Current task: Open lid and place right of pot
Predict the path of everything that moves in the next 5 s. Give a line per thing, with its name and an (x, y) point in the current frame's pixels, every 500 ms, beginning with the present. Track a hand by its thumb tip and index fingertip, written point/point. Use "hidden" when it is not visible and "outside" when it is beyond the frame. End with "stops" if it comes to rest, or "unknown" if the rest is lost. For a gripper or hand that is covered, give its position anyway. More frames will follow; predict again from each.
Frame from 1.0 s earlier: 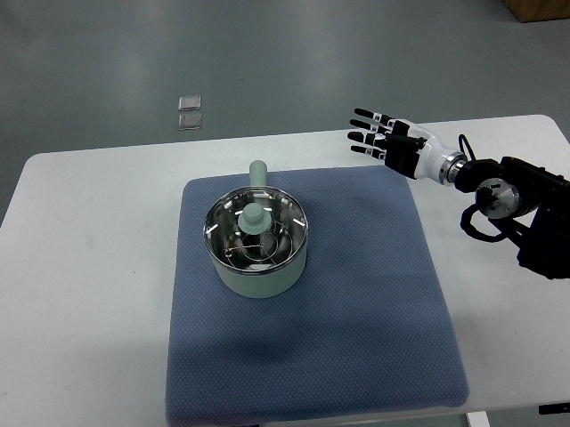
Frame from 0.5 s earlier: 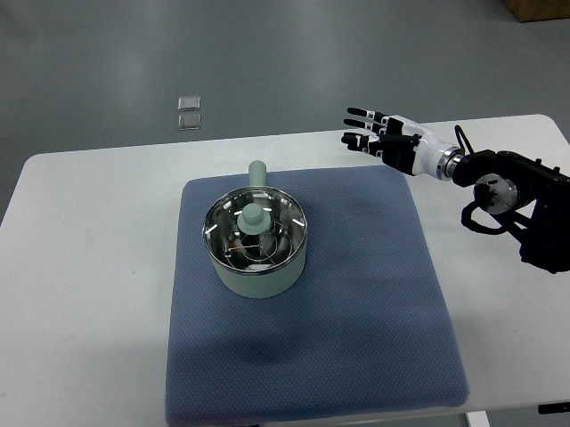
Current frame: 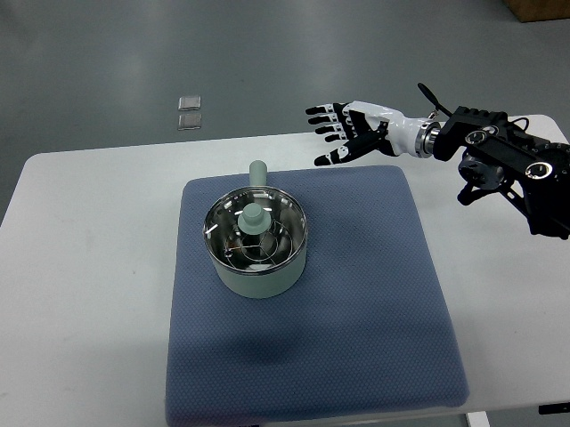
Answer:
glass lid with green knob: (256, 230) (256, 230) (256, 230) (256, 230) (256, 230) (256, 230) (255, 229) (255, 229) (254, 227) (254, 225) (257, 217)
white and black robot hand: (315, 163)/(305, 111) (282, 189)/(230, 132) (269, 208)/(195, 171) (277, 221)/(203, 195) (281, 223)/(212, 197) (277, 224)/(222, 209) (266, 221)/(228, 213) (261, 221)/(232, 217) (258, 220)/(234, 220) (259, 216)/(236, 218) (263, 207)/(242, 208)

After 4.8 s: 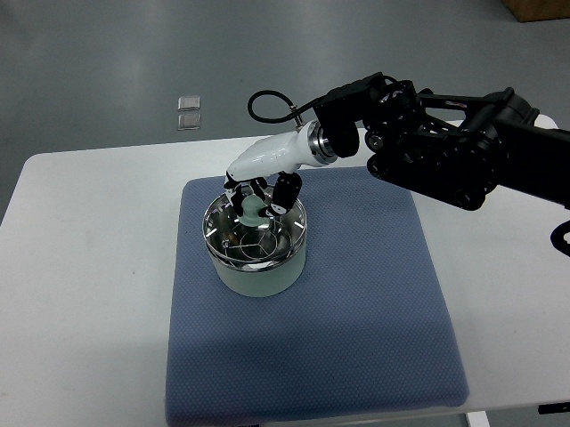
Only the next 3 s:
glass lid with green knob: (255, 222) (260, 210) (309, 185) (358, 190) (369, 212) (369, 221) (369, 221)
white and black robot hand: (260, 213)/(239, 214) (267, 197)/(246, 198) (318, 171)/(299, 171) (366, 179)/(351, 177) (371, 205)/(338, 180) (355, 195)/(319, 142) (337, 160)/(329, 101)

